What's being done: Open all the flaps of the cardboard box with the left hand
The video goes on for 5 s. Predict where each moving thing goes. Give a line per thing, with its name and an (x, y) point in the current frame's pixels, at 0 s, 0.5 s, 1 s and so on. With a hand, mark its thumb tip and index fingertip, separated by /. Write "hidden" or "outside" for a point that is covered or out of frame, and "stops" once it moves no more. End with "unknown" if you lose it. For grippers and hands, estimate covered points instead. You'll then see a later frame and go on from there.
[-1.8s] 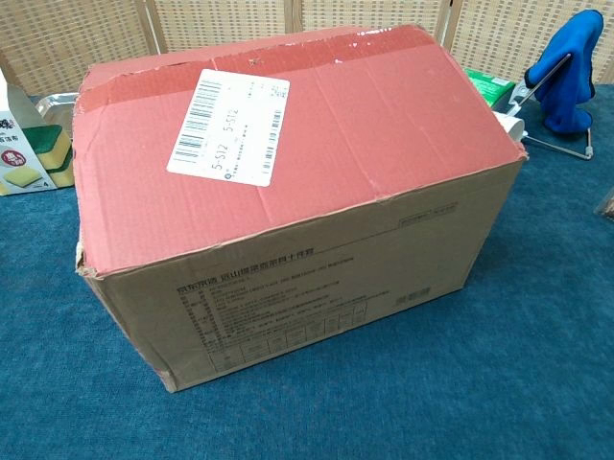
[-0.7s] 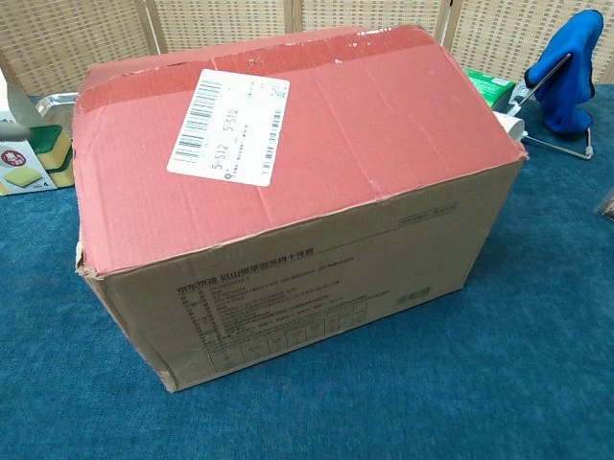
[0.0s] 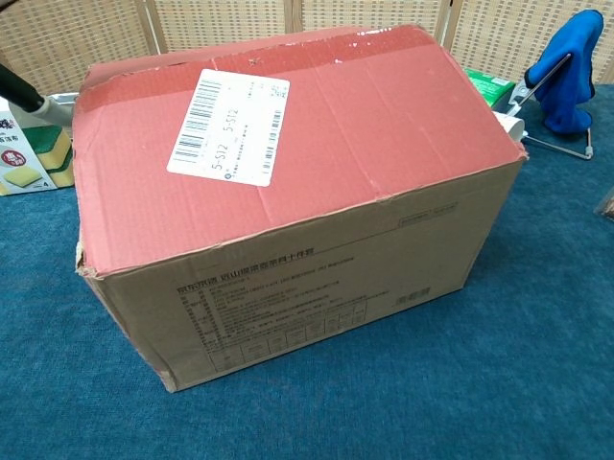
five-fingered robot hand: (90, 126)/(34, 5) (106, 106)/(75, 1) (108, 65)/(97, 0) outside outside outside (112, 16)/(129, 0) outside (123, 64)/(155, 44) (152, 78)/(186, 52) (161, 52)/(191, 15)

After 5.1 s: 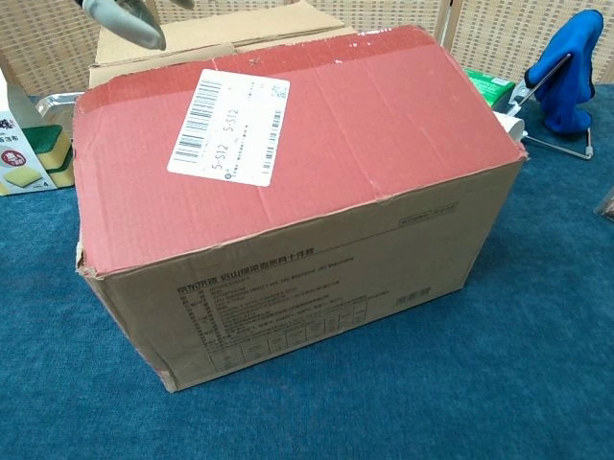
red and brown cardboard box: (289, 190) (289, 190) (288, 188) (286, 182) (283, 176) (286, 172) (294, 196) (303, 235) stops
five-fingered robot hand: (162, 45)/(191, 6) (166, 82)/(190, 20) (173, 92)/(194, 26) (178, 74)/(200, 23) outside outside outside (320, 149)/(338, 53) (252, 135)/(278, 20) (274, 125)/(301, 6) (297, 96)/(319, 0)

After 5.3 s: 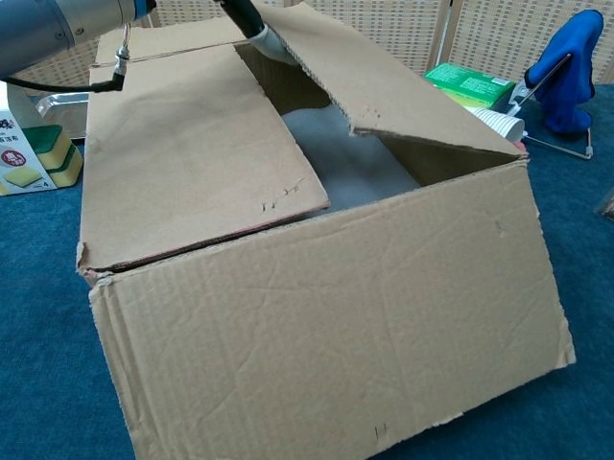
red and brown cardboard box: (306, 237) (309, 233) (316, 228) (321, 226) (316, 231) (312, 235) stops
five-fingered robot hand: (304, 66)/(326, 0) (321, 25)/(341, 0) outside outside (372, 5)/(384, 0) (327, 35)/(329, 6) (283, 72)/(273, 18) (287, 86)/(274, 33) (301, 101)/(286, 54) (314, 121)/(292, 80) (306, 136)/(267, 98)

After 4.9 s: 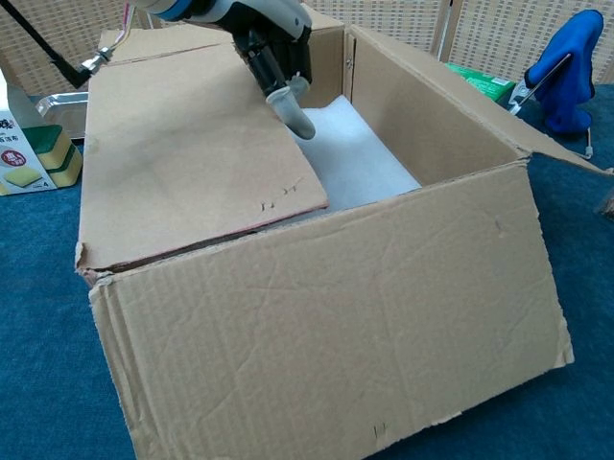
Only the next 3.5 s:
red and brown cardboard box: (311, 235) (301, 236) (299, 235) (296, 233) (289, 231) (288, 233) (289, 237) (289, 238)
five-fingered robot hand: (310, 135)/(272, 98) (290, 111)/(249, 76) (238, 39)/(199, 24) outside outside outside outside outside

